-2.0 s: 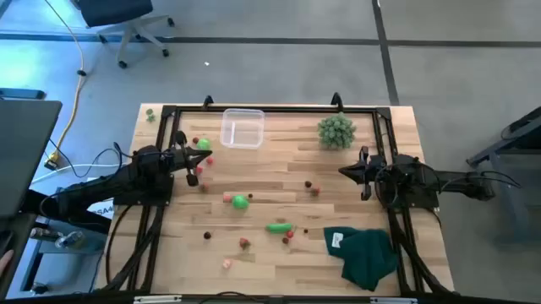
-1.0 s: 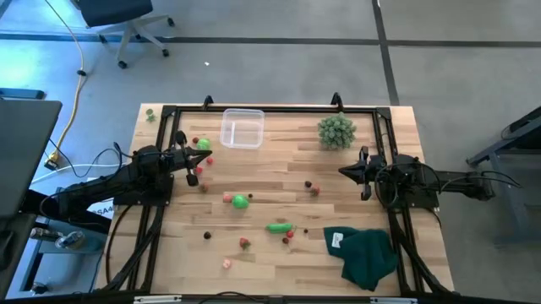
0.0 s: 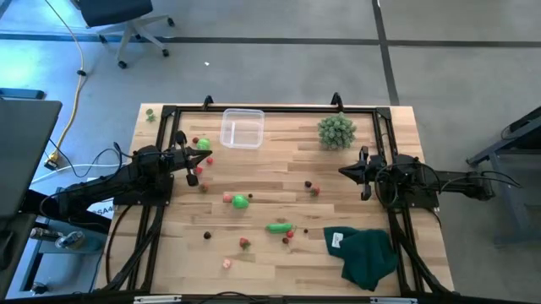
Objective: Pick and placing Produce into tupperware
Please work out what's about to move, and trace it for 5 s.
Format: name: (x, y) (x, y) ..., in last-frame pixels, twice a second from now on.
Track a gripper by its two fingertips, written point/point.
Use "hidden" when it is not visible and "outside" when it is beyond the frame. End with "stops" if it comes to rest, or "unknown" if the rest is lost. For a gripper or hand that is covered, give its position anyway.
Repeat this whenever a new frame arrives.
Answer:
clear plastic container: (243, 128) (243, 128) (243, 128) (243, 128) (243, 128) (243, 128) (243, 129) (244, 130) (244, 131) (250, 137) (260, 148)
robot's right gripper: (338, 170)/(338, 170) (338, 170)/(338, 170) (339, 167)/(339, 167) (349, 149)/(349, 149) (361, 141)/(361, 141) (335, 120)/(335, 120) (284, 106)/(284, 106) (255, 123)/(255, 123) (259, 139)/(259, 139) (264, 154)/(264, 154) (275, 167)/(275, 167)

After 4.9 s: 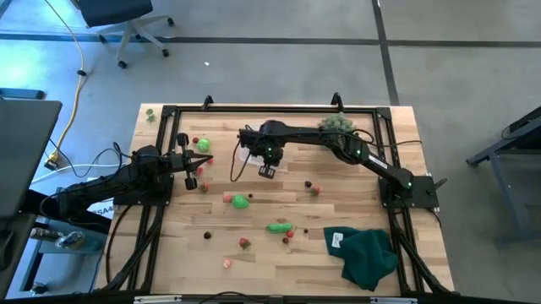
clear plastic container: (259, 146) (263, 157) (266, 164) (267, 167) stops
robot's right gripper: (274, 164)/(274, 164) (280, 179)/(280, 179) (278, 178)/(278, 178) (277, 174)/(277, 174) (280, 167)/(280, 167) (286, 164)/(286, 164) (279, 160)/(279, 160) (278, 145)/(278, 145) (308, 173)/(308, 173) (324, 180)/(324, 180) (322, 179)/(322, 179)

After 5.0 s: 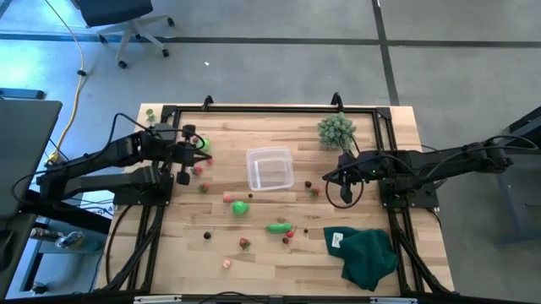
robot's right gripper: (322, 179)/(322, 179) (324, 181)/(324, 177) (323, 186)/(324, 181) (326, 187)/(328, 182) (323, 189)/(327, 185) (320, 191)/(325, 188) (312, 191)/(320, 185) (310, 195)/(319, 189) stops

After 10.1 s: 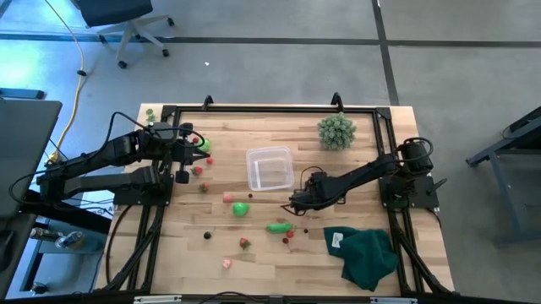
red strawberry: hidden hidden hidden (281, 170) (277, 167) (271, 163) (270, 163) hidden hidden hidden hidden
robot's right gripper: (311, 197)/(320, 197) (311, 197)/(319, 197) (308, 195)/(315, 195) (288, 177)/(294, 173) (269, 161)/(274, 156) (268, 166)/(272, 161) (269, 167)/(272, 161) (268, 172)/(270, 166) (268, 174)/(270, 167) (267, 175)/(271, 164) (275, 170)/(280, 158)

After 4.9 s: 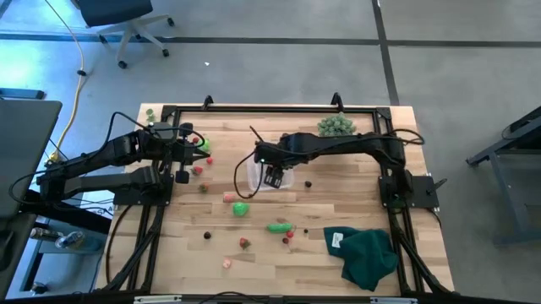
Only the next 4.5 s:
robot's right gripper: (272, 170)/(277, 158) (289, 176)/(296, 166) (306, 186)/(314, 179) (304, 186)/(311, 178) (304, 189)/(310, 181) (304, 189)/(310, 180) (305, 187)/(310, 181) (306, 185)/(309, 182) (303, 182)/(305, 179) (286, 175)/(288, 171)

